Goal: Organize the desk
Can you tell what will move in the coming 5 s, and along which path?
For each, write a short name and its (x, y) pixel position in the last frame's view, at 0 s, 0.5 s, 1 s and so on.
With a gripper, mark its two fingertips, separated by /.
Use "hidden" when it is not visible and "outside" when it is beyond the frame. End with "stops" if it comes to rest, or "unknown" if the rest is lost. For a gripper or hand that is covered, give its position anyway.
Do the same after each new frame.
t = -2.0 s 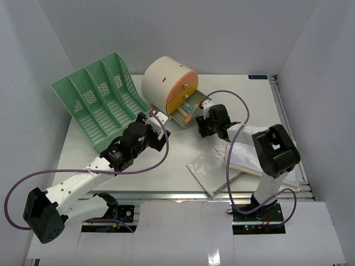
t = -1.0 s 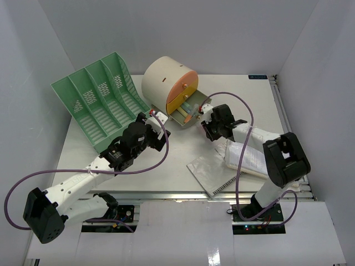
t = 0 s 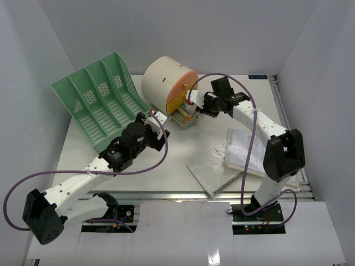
pink highlighter: (192, 108) hidden (185, 108) (185, 107) (185, 106) (185, 106) (185, 106) (185, 106) hidden hidden hidden
grey drawer with brass knob: (190, 109) (190, 109) (190, 109) (190, 109) (190, 109) (190, 109) (190, 109) (190, 109) (188, 107) (184, 105) (180, 103)
robot's left gripper: (149, 123)/(165, 135) (149, 123)/(165, 134) (149, 123)/(165, 134) (154, 126)/(169, 138) (169, 135)/(180, 147) (198, 129)/(202, 132) (208, 125)/(210, 127) (203, 124)/(205, 127) (200, 117)/(203, 123) (193, 109)/(199, 121) (185, 103)/(193, 114)
robot's right gripper: (204, 113)/(205, 109) (201, 112)/(200, 108) (197, 110)/(197, 94) (210, 105)/(212, 103) (228, 122)/(228, 122) (230, 119)/(230, 119) (233, 118)/(233, 118) (234, 118)/(234, 118) stops

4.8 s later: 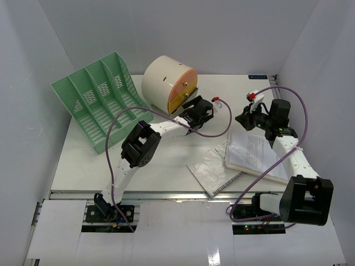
robot's left gripper: (187, 103)/(195, 115) (184, 103)/(192, 115) (184, 103)/(193, 113) (180, 102)/(191, 112) (183, 101)/(194, 112) (179, 94)/(191, 104) (181, 95)/(193, 105) (171, 123)/(184, 135) (161, 128)/(175, 139) (164, 133)/(177, 142) (176, 141)/(188, 145)
robot's right gripper: (235, 118)/(236, 118) (236, 117)/(236, 117) (237, 117)/(237, 117) (237, 117)/(238, 117) (237, 117)/(238, 117) (238, 117)/(238, 117) (237, 118)/(238, 118) (226, 136)/(232, 125) (216, 161)/(222, 146) (225, 163)/(233, 149) (237, 162)/(239, 159)

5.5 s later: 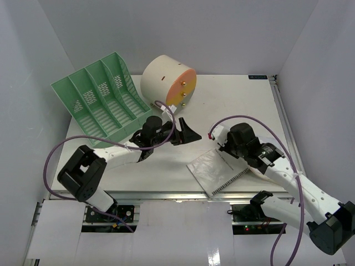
translucent document pouch: (262, 158) (251, 150) (248, 148) (229, 135) (172, 93) (119, 79) (117, 90) (117, 88) (121, 88) stops
robot's left gripper: (192, 139)/(201, 137) (206, 132)/(216, 128) (213, 136)/(216, 134) (207, 129)/(207, 129) (165, 83)/(165, 83) (106, 71)/(106, 71) (117, 82)/(117, 82) (116, 81)/(116, 81) (118, 82)/(119, 82) (110, 72)/(123, 65) (118, 78)/(118, 78)
robot's right gripper: (229, 145)/(229, 145) (219, 141)/(219, 141) (215, 143)/(215, 142) (216, 141)/(226, 122) (226, 129)/(241, 114) (225, 131)/(241, 119) stops

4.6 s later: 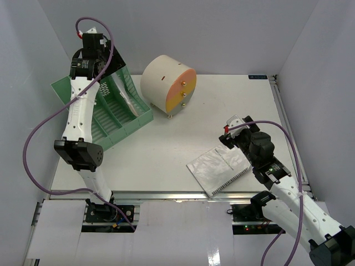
plastic-wrapped spiral notebook: (220, 168) (220, 168) (220, 168) (220, 168) (220, 168) (220, 168) (220, 168) (216, 165) (213, 153) (211, 136) (207, 124)
robot's left gripper: (110, 71)/(123, 63) (118, 77)/(118, 77) (114, 69)/(114, 69) (101, 66)/(108, 59) (101, 68)/(115, 57) (120, 111)/(133, 110) (138, 136)/(146, 139) (156, 146)/(162, 150) (164, 148)/(173, 148) (163, 144)/(170, 150) (177, 139)/(184, 149)
robot's right gripper: (226, 131)/(242, 119) (227, 131)/(243, 119) (227, 131)/(243, 119) (227, 132)/(243, 120) (221, 143)/(232, 128) (228, 181)/(219, 163) (238, 185)/(229, 169) (232, 172)/(227, 163) (222, 168)/(222, 166) (220, 141)/(221, 140) (219, 126)/(219, 125)

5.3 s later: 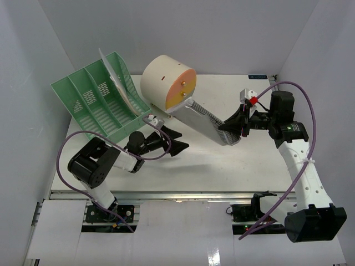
plastic-wrapped spiral notebook: (204, 122) (203, 121) (201, 111) (197, 100) (194, 105) (178, 101) (140, 82) (122, 76) (103, 70) (93, 69) (103, 72)
robot's left gripper: (182, 135)/(189, 145) (190, 123)/(194, 136) (193, 104)/(196, 120) (193, 105)/(194, 111) (193, 113)/(193, 114) (178, 107)/(178, 108) (142, 84)/(143, 85) (86, 58)/(88, 58) (69, 53)/(71, 52) (93, 67)/(94, 66) (102, 69)/(103, 69)
robot's right gripper: (218, 126)/(218, 125) (218, 127)/(218, 126) (221, 116)/(221, 115) (222, 105)/(222, 104) (219, 106)/(219, 104) (216, 118)/(223, 105) (221, 128)/(232, 117) stops

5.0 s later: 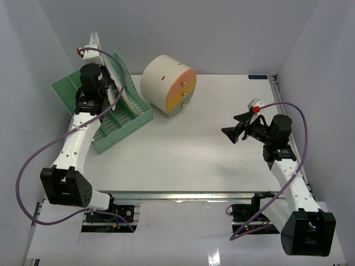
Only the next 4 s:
plastic-wrapped spiral notebook: (103, 72) (104, 64) (97, 63) (95, 70) (100, 81) (103, 90) (105, 92) (109, 100) (109, 100)
robot's left gripper: (102, 69)/(103, 69) (104, 61)/(106, 61) (95, 62)/(97, 61) (94, 66)/(96, 65) (99, 75)/(100, 74) (102, 87)/(103, 86) (107, 90)/(108, 89) (102, 93)/(119, 86) (116, 92)/(136, 100)
robot's right gripper: (222, 128)/(233, 117) (222, 128)/(234, 117) (222, 128)/(234, 117) (222, 128)/(234, 117) (224, 127)/(236, 116) (225, 126)/(237, 116) (225, 126)/(238, 116) (227, 126)/(239, 115) (237, 123)/(252, 116)

